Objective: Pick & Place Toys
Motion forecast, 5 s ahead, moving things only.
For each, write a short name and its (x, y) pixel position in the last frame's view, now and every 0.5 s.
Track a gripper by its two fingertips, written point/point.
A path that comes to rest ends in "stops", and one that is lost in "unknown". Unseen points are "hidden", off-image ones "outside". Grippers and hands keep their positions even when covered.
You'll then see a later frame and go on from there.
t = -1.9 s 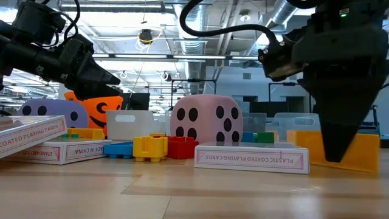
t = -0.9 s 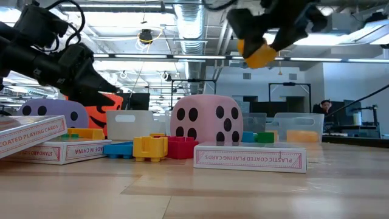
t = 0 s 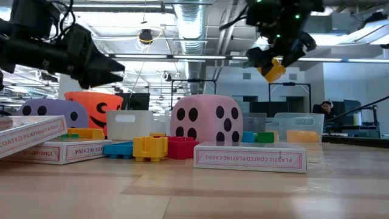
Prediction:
long yellow toy block: (272, 70) (280, 89) (284, 105) (287, 121) (289, 131) stops
robot's left gripper: (123, 77)/(125, 68) (120, 70)/(126, 64) stops
robot's right gripper: (264, 75)/(279, 70) (271, 91)/(288, 92) (265, 92)/(287, 94) (252, 59)/(270, 72) (280, 22)/(294, 47) (272, 42)/(291, 62) (264, 55)/(285, 70) (264, 55)/(284, 70) (263, 55)/(284, 70) (257, 63)/(266, 79) (258, 71)/(265, 87)

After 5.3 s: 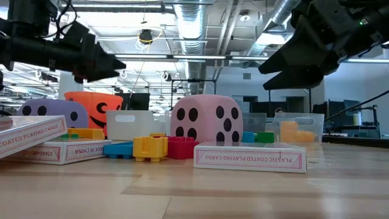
green toy block: (264, 139) (264, 139) (264, 139) (264, 139) (264, 139) (264, 139) (264, 139) (264, 139) (263, 139) (257, 140) (252, 140)
robot's left gripper: (119, 75)/(125, 68) (117, 82)/(124, 75) (118, 78)/(125, 69) (117, 83)/(124, 74) stops
robot's right gripper: (261, 71)/(264, 88) (254, 74)/(262, 88) (241, 82)/(254, 99) (258, 78)/(260, 93) (271, 77)/(273, 101) (265, 73)/(267, 97) (248, 99)/(257, 106) (255, 107)/(262, 113) (264, 121)/(272, 125) (248, 145)/(256, 138) (244, 143)/(254, 138)

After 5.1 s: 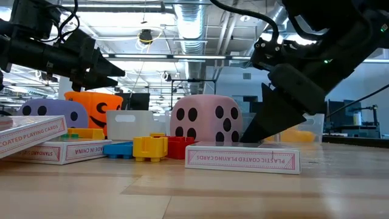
green toy block: (250, 141) (240, 120) (229, 100) (227, 87) (237, 84) (247, 80) (244, 72) (226, 55) (225, 54) (235, 69) hidden
large pink foam die: (207, 123) (199, 124) (192, 124) (187, 124) stops
robot's left gripper: (117, 83)/(124, 74) (118, 83)/(124, 74) (118, 83)/(124, 74) (118, 82)/(125, 73) (117, 87)/(124, 78) (117, 86)/(124, 77) (119, 78)/(126, 67) stops
robot's right gripper: (244, 142)/(254, 138) (247, 156)/(254, 153) (234, 139)/(242, 136) (221, 61)/(239, 63) (263, 65)/(281, 62) (267, 88)/(286, 87) (238, 82)/(253, 83) (217, 53)/(225, 54) (218, 62)/(228, 62) (225, 90)/(238, 92) (214, 92)/(229, 94)

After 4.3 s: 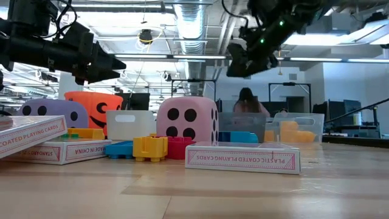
robot's left gripper: (120, 75)/(126, 67) (119, 76)/(126, 65) (119, 77)/(126, 65) (119, 77)/(126, 65) (120, 76)/(126, 64) (124, 74)/(126, 57) (125, 72)/(125, 54) (125, 68)/(125, 51) (126, 59)/(125, 43) (126, 63)/(125, 47) (126, 64)/(125, 48)
robot's right gripper: (227, 77)/(240, 78) (218, 103)/(233, 104) (216, 91)/(233, 94) (217, 98)/(234, 99) (231, 88)/(248, 85) (282, 92)/(305, 114) (371, 111)/outside outside outside outside outside

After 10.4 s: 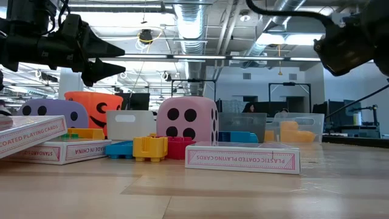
robot's left gripper: (125, 69)/(125, 54) (125, 69)/(125, 54) (125, 69)/(125, 54) (125, 69)/(125, 54) (125, 69)/(125, 54) (125, 68)/(125, 55) (125, 51)/(125, 40) (125, 63)/(126, 54) (123, 78)/(123, 70) (124, 74)/(125, 63) (124, 74)/(125, 62)
robot's right gripper: outside outside outside outside outside outside outside outside outside outside outside/(374, 141)

